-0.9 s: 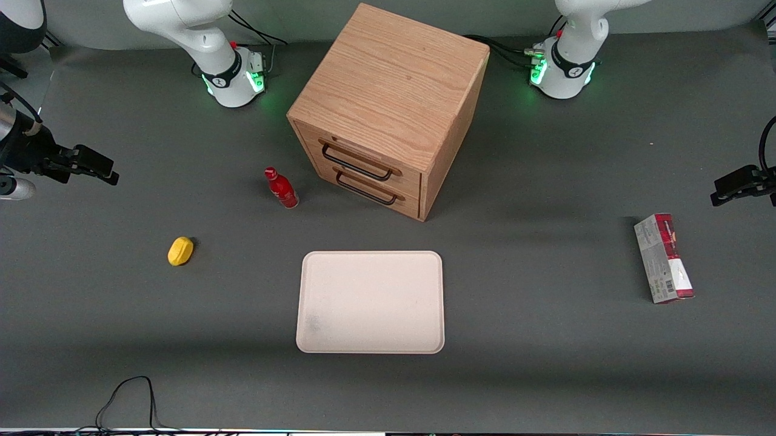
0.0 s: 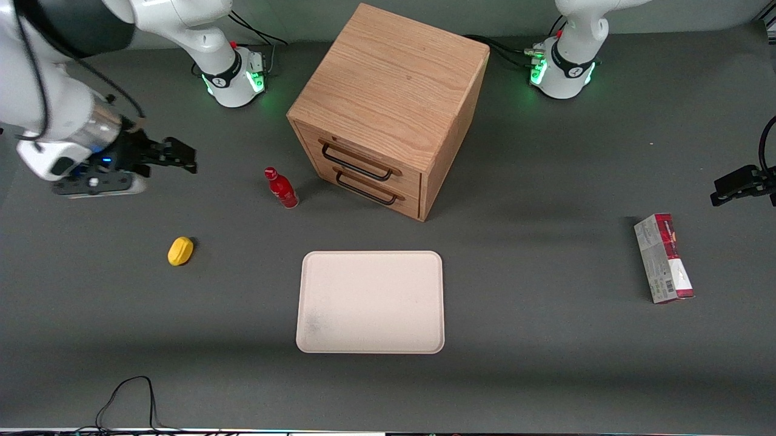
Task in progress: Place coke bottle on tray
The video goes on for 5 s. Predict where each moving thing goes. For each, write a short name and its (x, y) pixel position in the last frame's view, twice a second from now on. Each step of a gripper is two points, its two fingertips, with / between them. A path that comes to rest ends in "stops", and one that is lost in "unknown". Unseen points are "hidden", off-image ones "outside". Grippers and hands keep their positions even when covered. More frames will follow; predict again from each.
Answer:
red coke bottle: (281, 188) (281, 188) (281, 188) (281, 188) (281, 188) (281, 188) (279, 190) (253, 195) (219, 226) (244, 278) (287, 322)
gripper: (152, 173)/(195, 170) (219, 168)/(257, 164) (241, 176)/(274, 174) (249, 180)/(282, 177) (258, 181)/(290, 178) (264, 181)/(286, 179) (268, 181)/(281, 180) (243, 185)/(258, 185) (188, 206)/(206, 207) (223, 277)/(241, 276) (270, 318)/(286, 317)

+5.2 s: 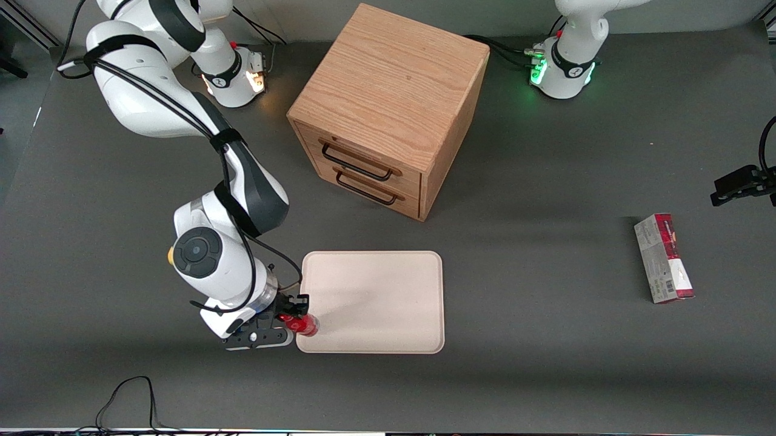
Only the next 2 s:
gripper: (285, 318)/(300, 316) (295, 317)/(310, 315) (289, 321)/(322, 318) (259, 317)/(299, 314) (149, 265)/(194, 260)

